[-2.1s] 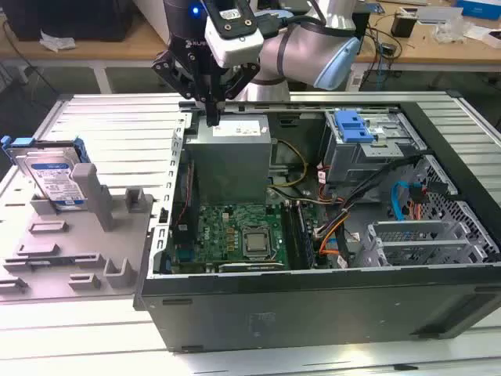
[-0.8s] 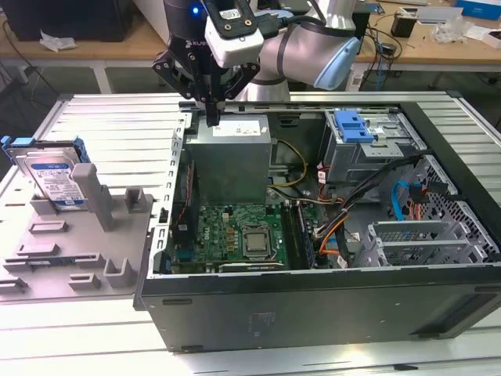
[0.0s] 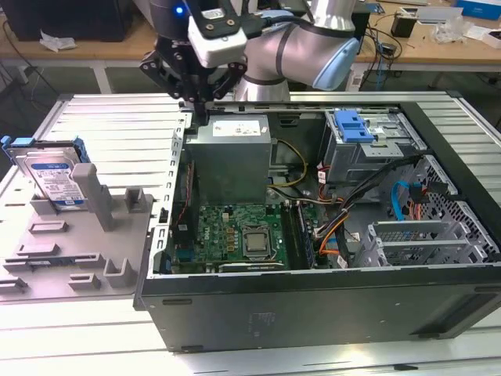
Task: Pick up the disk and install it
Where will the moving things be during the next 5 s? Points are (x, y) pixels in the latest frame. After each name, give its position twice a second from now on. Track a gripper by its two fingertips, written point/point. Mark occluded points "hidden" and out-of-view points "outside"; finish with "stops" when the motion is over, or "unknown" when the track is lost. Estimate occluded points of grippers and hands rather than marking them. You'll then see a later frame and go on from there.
gripper: (204, 125)/(204, 125) (193, 124)/(192, 124) (175, 123)/(175, 123) (162, 122)/(162, 122) (150, 121)/(149, 121) (133, 120)/(133, 120) (120, 119)/(119, 119) (106, 118)/(105, 118) (91, 117)/(91, 117) (75, 116)/(75, 116) (62, 115)/(62, 115)

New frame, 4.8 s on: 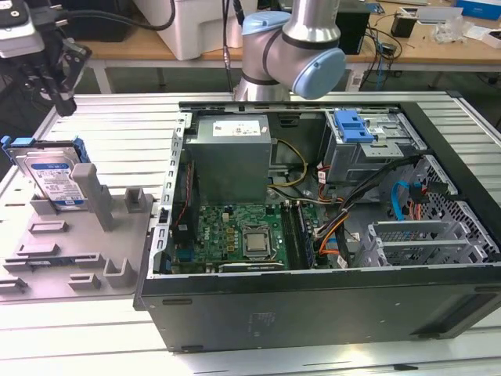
gripper: (69, 116)/(69, 116) (53, 115)/(53, 115) (37, 114)/(37, 114) (20, 114)/(20, 114) (10, 113)/(9, 113) (9, 113)/(9, 113) (9, 113)/(9, 113) (9, 113)/(9, 113) (8, 114)/(8, 114) (5, 115)/(4, 115) (4, 116)/(3, 116)

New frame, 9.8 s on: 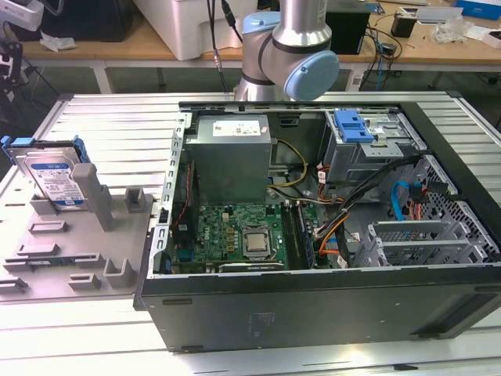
gripper: (6, 122)/(6, 123) (7, 123)/(7, 123) (8, 124)/(8, 124) (9, 125)/(9, 125) (10, 126)/(10, 126) (10, 127)/(10, 127) (10, 127)/(10, 127) (10, 127)/(10, 127) (12, 122)/(6, 131) (14, 117)/(2, 135) (15, 117)/(0, 136)

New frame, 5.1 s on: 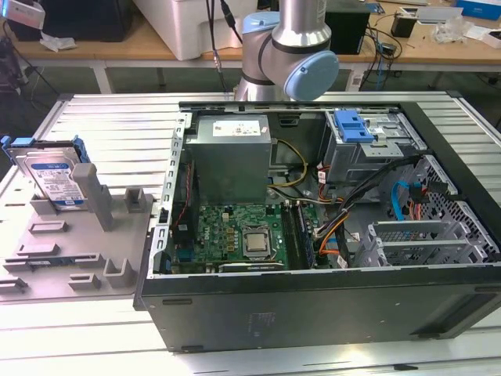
gripper: (16, 117)/outside (17, 117)/outside (18, 119)/(0, 138) (19, 120)/(2, 140) (19, 122)/(1, 142) (19, 124)/(2, 144) (20, 126)/(4, 145) (20, 128)/(4, 147) stops

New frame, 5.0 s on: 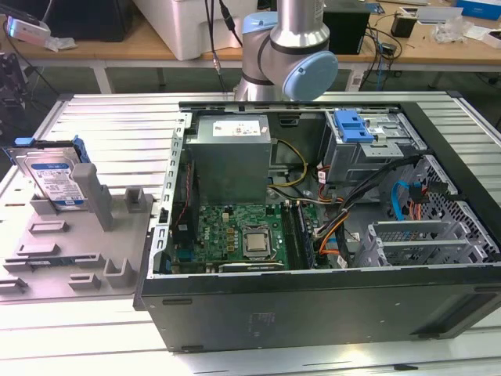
gripper: (20, 130)/(5, 149) (21, 130)/(6, 150) (22, 132)/(8, 151) (23, 134)/(9, 153) (23, 135)/(10, 155) (24, 137)/(11, 156) (24, 139)/(11, 158) (25, 140)/(12, 159) stops

